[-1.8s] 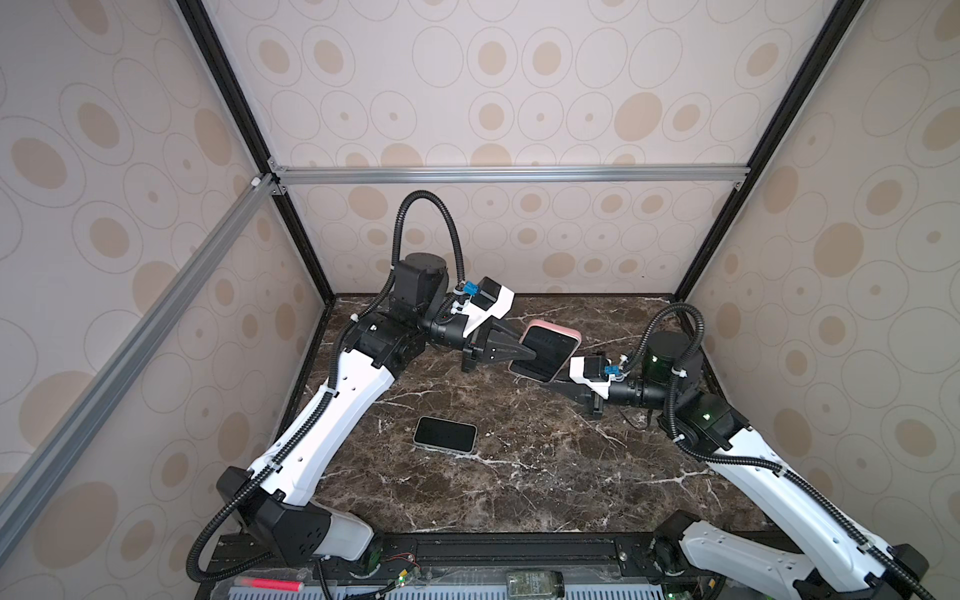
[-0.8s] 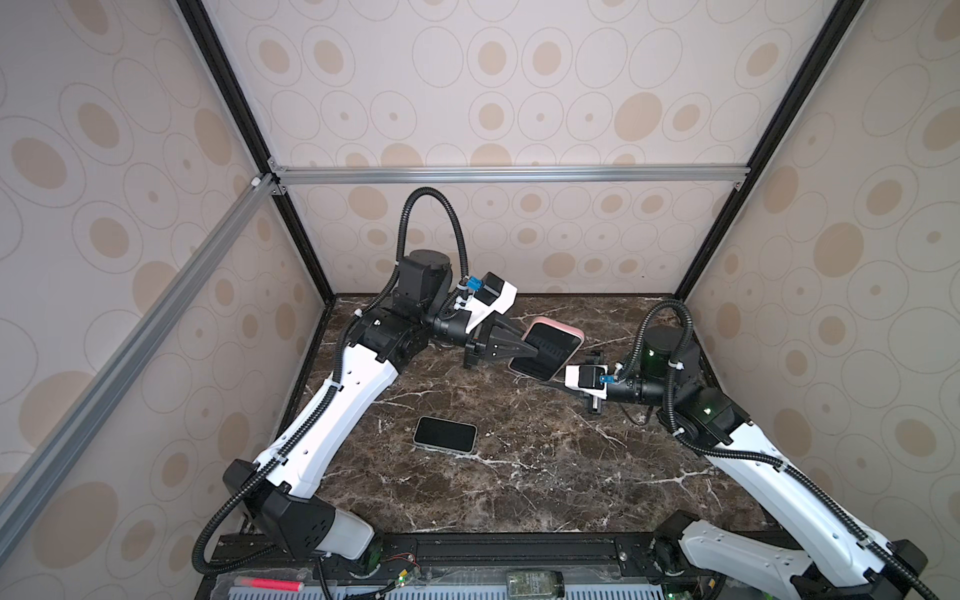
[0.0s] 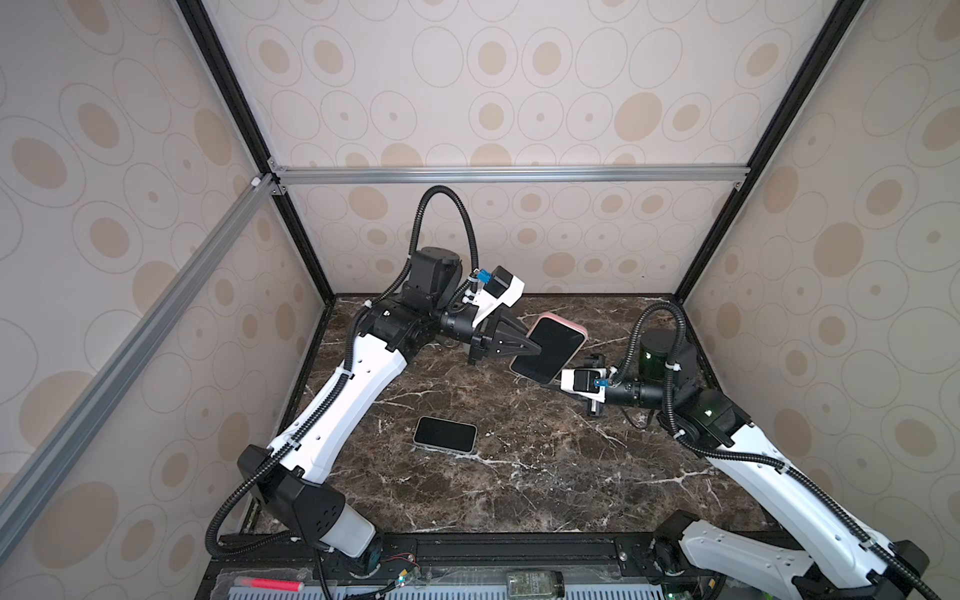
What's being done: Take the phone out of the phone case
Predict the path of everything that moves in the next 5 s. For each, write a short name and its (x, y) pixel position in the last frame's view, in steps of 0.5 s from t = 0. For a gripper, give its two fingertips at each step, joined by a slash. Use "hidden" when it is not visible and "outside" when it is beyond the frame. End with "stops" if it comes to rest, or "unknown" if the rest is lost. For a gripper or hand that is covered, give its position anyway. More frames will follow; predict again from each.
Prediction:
black smartphone: (549, 349) (549, 351) (550, 344) (550, 348) (534, 334) (520, 317) (519, 315) (523, 319) (531, 324) (538, 328) (540, 333)
pink phone case: (549, 348) (549, 349) (551, 343) (552, 346) (535, 333) (520, 317) (519, 315) (523, 319) (531, 324) (538, 328) (540, 331)
robot's left gripper: (540, 350)/(540, 353) (541, 351)/(540, 354) (542, 345)/(542, 348) (544, 348)/(543, 351) (532, 352)/(532, 354) (511, 317)/(511, 319) (514, 323)/(514, 325) (519, 328)/(518, 330) (522, 330)/(521, 332) (535, 336)/(534, 338) (531, 338)/(530, 340)
robot's right gripper: (542, 384)/(542, 379) (542, 384)/(542, 380) (543, 373)/(544, 369) (554, 351)/(556, 347) (566, 358)/(572, 352) (563, 354)/(576, 342) (563, 354)/(569, 342) (560, 355)/(564, 343) (558, 355)/(562, 344) (555, 352)/(559, 342) (574, 373)/(579, 361)

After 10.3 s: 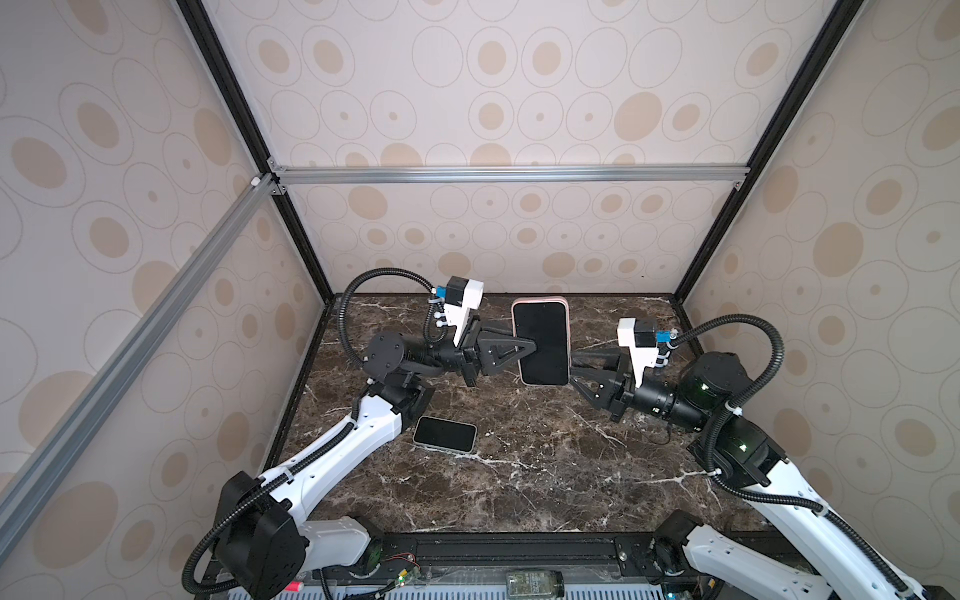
black smartphone: (542, 342) (546, 356) (547, 363) (547, 369) (545, 378) (541, 387) (537, 396) (533, 403) (528, 411) (523, 418) (521, 423)
pink phone case: (542, 340) (546, 354) (549, 361) (548, 368) (545, 377) (542, 386) (538, 396) (534, 404) (530, 412) (526, 420) (524, 423)
robot's left gripper: (536, 350)/(536, 353) (539, 361)/(539, 364) (541, 369)/(540, 371) (539, 371)/(539, 373) (537, 375)/(537, 377) (533, 378)/(536, 382) (525, 375)/(534, 382) (512, 375)/(527, 380) (517, 398)/(534, 401) (507, 404)/(532, 405) (513, 416)/(537, 418)
robot's right gripper: (562, 371)/(567, 358) (561, 372)/(565, 359) (563, 369)/(567, 356) (558, 368)/(560, 359) (553, 375)/(553, 372) (545, 391)/(546, 390) (545, 398)/(546, 398) (546, 404)/(546, 404) (536, 414)/(536, 414) (531, 421)/(531, 421) (529, 427)/(529, 427)

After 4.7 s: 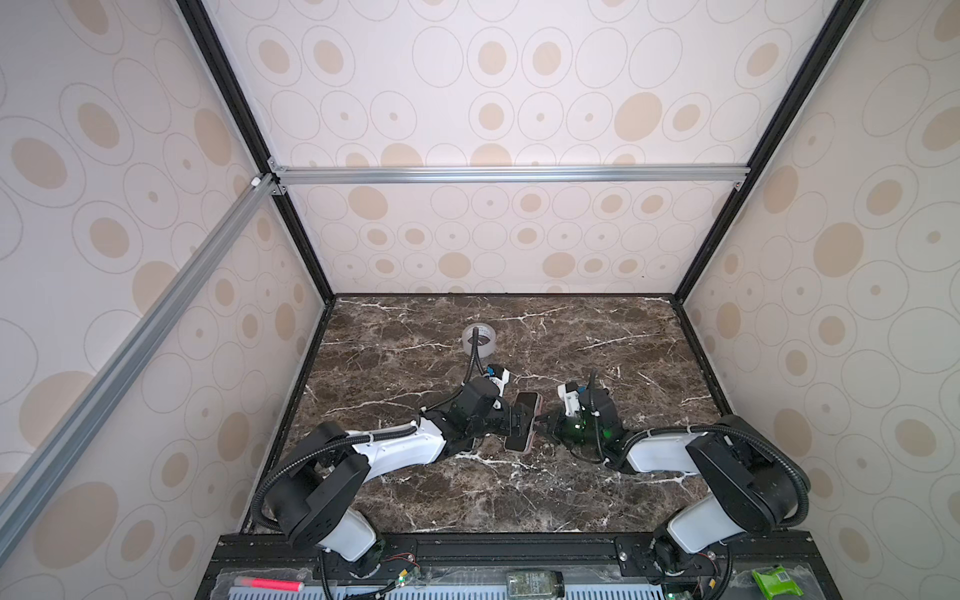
black smartphone: (522, 421) (521, 424) (522, 426) (521, 425) (521, 425) (519, 424) (517, 421) (512, 414) (506, 404) (505, 397) (514, 391)
pink phone case: (525, 421) (523, 424) (525, 426) (527, 427) (529, 427) (528, 427) (529, 425) (537, 410) (545, 392) (546, 391) (558, 394)
robot's left gripper: (509, 413)/(534, 414) (515, 414)/(539, 416) (520, 413)/(542, 414) (521, 411)/(539, 412) (525, 412)/(537, 413) (523, 415)/(529, 415) (522, 415)/(525, 415) (513, 396)/(515, 396) (499, 398)/(502, 398) (495, 393)/(497, 394) (506, 374)/(509, 374)
robot's right gripper: (529, 423)/(529, 423) (529, 427)/(529, 427) (530, 428)/(531, 428) (531, 426)/(531, 427) (533, 427)/(533, 428) (533, 427)/(533, 427) (537, 429)/(537, 429) (553, 409)/(553, 409) (554, 387)/(555, 388) (555, 386)/(567, 392) (576, 383)/(592, 392)

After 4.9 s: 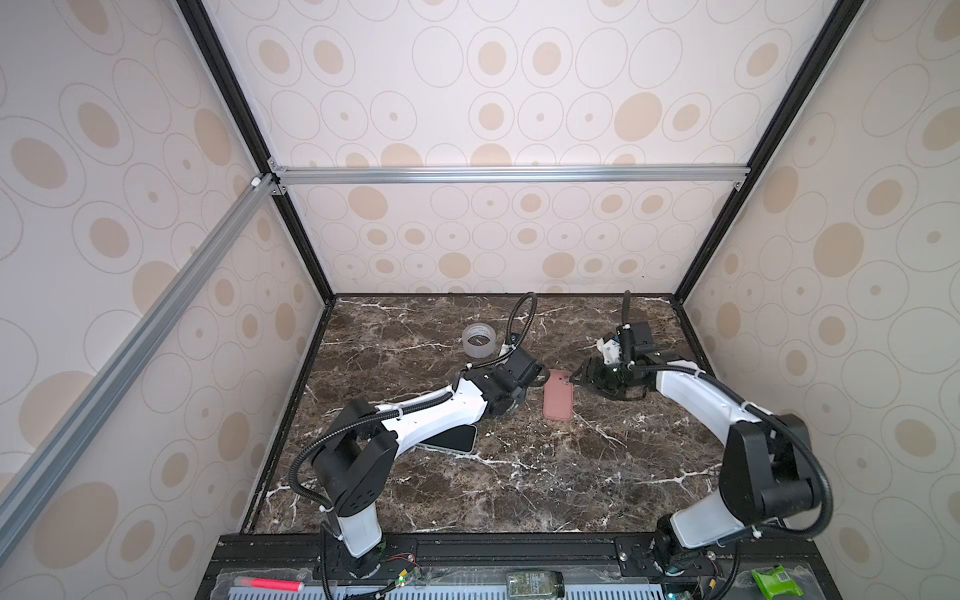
robot's left gripper: (505, 377)/(507, 377) (514, 369)/(517, 370) (521, 368)/(523, 369) (525, 372)/(527, 373) (528, 373)/(534, 375) (530, 375)/(540, 378) (530, 375)/(546, 380) (486, 374)/(517, 375) (416, 405)/(448, 391) (388, 421)/(413, 397) (379, 427)/(400, 400)
robot's right gripper: (571, 380)/(587, 388) (591, 393)/(605, 401) (618, 411)/(633, 421) (619, 417)/(635, 427) (616, 422)/(632, 433) (615, 425)/(630, 435) (610, 426)/(628, 437) (565, 420)/(585, 424) (497, 431)/(518, 418) (464, 442)/(482, 418) (459, 452)/(475, 425)

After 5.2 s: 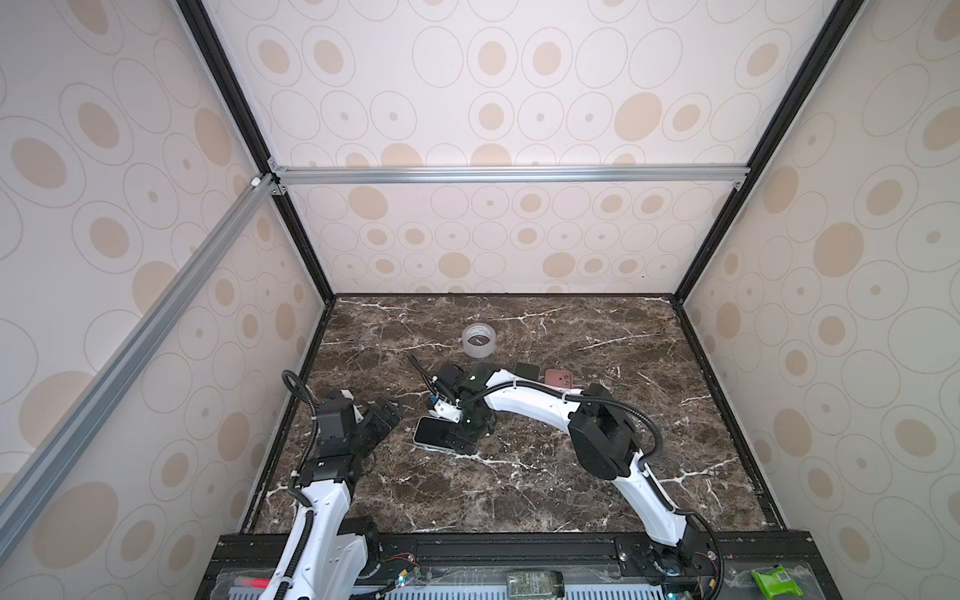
phone in pale grey case: (446, 435) (446, 435) (454, 434) (468, 432) (482, 430) (482, 427) (482, 427) (482, 427) (483, 426) stops
robot's left gripper: (380, 428)/(400, 400) (380, 429)/(400, 402) (381, 432)/(400, 404) (393, 433)/(412, 407) (432, 440)/(450, 421) (458, 441)/(470, 429) (470, 435)/(478, 426) (476, 433)/(481, 427) (481, 428)/(483, 425) (483, 428)/(484, 426) (482, 417)/(483, 416)
robot's right gripper: (459, 453)/(473, 426) (454, 453)/(467, 425) (455, 451)/(467, 426) (464, 451)/(479, 428) (480, 451)/(503, 439) (475, 446)/(498, 440) (475, 445)/(498, 440) (476, 445)/(498, 440) (477, 444)/(498, 440) (478, 445)/(501, 441) (494, 435)/(518, 424)

